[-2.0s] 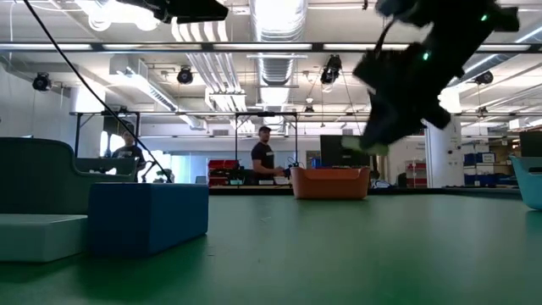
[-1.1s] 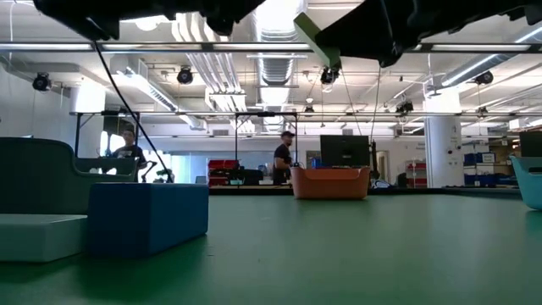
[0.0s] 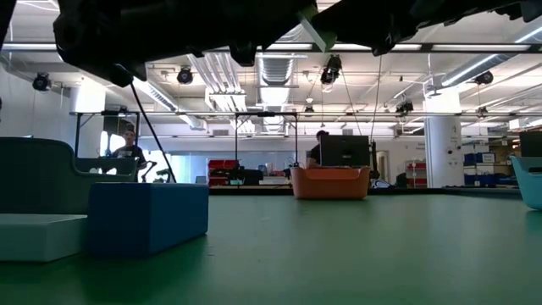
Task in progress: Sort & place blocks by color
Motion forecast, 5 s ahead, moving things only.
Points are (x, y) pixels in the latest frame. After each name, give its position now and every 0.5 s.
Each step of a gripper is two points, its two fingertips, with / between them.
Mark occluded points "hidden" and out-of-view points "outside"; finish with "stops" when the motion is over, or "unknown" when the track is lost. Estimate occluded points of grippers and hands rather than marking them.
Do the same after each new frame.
light green block: (316, 27) (308, 32) (181, 76) hidden hidden hidden hidden hidden hidden hidden hidden
robot's left gripper: (311, 6)/outside (311, 14)/(314, 4) (216, 68)/(214, 59) (101, 139)/(91, 137) (100, 174)/(78, 178) (107, 157)/(82, 158) (154, 102)/(136, 93) (240, 17)/(231, 13) (238, 28)/(234, 30) (229, 35)/(226, 38) (225, 30)/(223, 31)
robot's right gripper: (317, 25)/(318, 31) (319, 21)/(321, 35) (339, 17)/(339, 36) (339, 24)/(339, 40) (338, 24)/(338, 40) (337, 22)/(339, 40) (334, 12)/(337, 35) (341, 6)/(342, 34) outside/(349, 1) outside (359, 18)/(367, 43)

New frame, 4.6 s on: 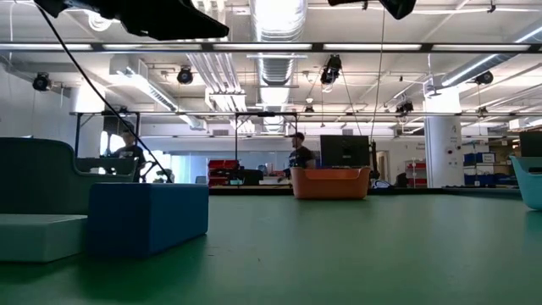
teal flat block: hidden hidden hidden hidden hidden hidden hidden (351, 141) (346, 148) (335, 157) (335, 162)
robot's right gripper: outside (386, 34)/(395, 59) outside outside outside outside outside (381, 140)/(386, 139) (346, 149)/(350, 147) (343, 155)/(340, 152) (341, 159)/(339, 157)

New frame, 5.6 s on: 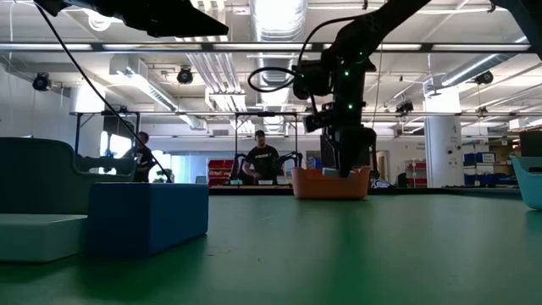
dark blue block: (147, 219) (147, 219) (147, 219) (147, 219) (147, 219) (147, 219) (147, 219) (147, 219) (147, 219) (147, 219) (179, 156)
robot's left gripper: (226, 30)/(224, 28) (226, 29)/(224, 28) (226, 30)/(224, 28) (226, 30)/(224, 28) (220, 23)/(214, 10) (219, 16)/outside (176, 58)/outside (184, 95)/(82, 38) (201, 165)/(116, 163) (199, 191)/(119, 203) (200, 190)/(146, 197)
robot's right gripper: (344, 171)/(342, 169) (340, 171)/(337, 167) (329, 133)/(330, 132) (321, 96)/(322, 97) (321, 70)/(321, 73) (333, 56)/(332, 59) (346, 44)/(344, 48) stops

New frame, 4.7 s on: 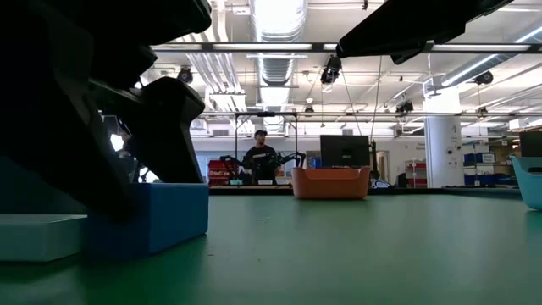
dark blue block: (147, 219) (201, 114) hidden hidden hidden hidden hidden (435, 82) hidden hidden hidden
robot's left gripper: (198, 197)/(131, 208) (230, 117)/(194, 113) outside outside outside outside outside outside outside outside outside
robot's right gripper: (345, 46)/(343, 49) (349, 32)/(347, 34) outside outside outside outside outside (338, 19)/(339, 22) outside outside outside

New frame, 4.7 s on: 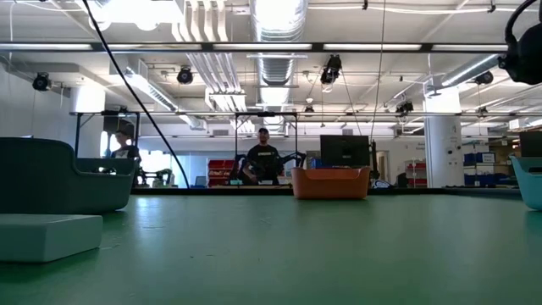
mint green flat block: (42, 237) (42, 237) (42, 237) (42, 237) (42, 237) (42, 237) (42, 237) (42, 237) (43, 237) (48, 237) (103, 152)
robot's left gripper: outside outside outside outside outside outside (168, 58)/outside (107, 186)/outside (84, 210)/outside (76, 245)/outside (82, 216)/(38, 225)
robot's right gripper: outside outside (515, 102)/(532, 114) (456, 101)/(463, 113) (457, 106)/(465, 117) (426, 83)/(429, 95) (404, 63)/(406, 73) stops

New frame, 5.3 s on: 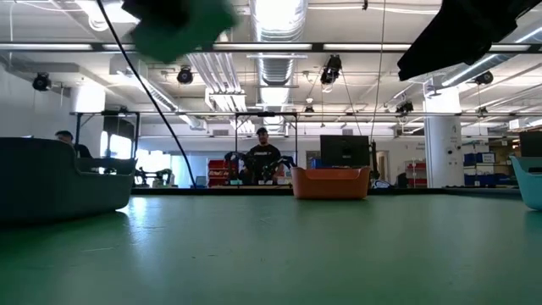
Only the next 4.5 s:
mint green flat block: (182, 25) hidden hidden hidden hidden hidden hidden (340, 103) (341, 152) hidden
robot's left gripper: (201, 51)/(183, 38) outside outside outside outside outside (260, 15)/(263, 11) (229, 12)/(228, 8) stops
robot's right gripper: (404, 65)/(405, 73) outside outside outside outside outside outside (328, 92)/(330, 90) (328, 154)/(328, 152) (329, 162)/(330, 158)

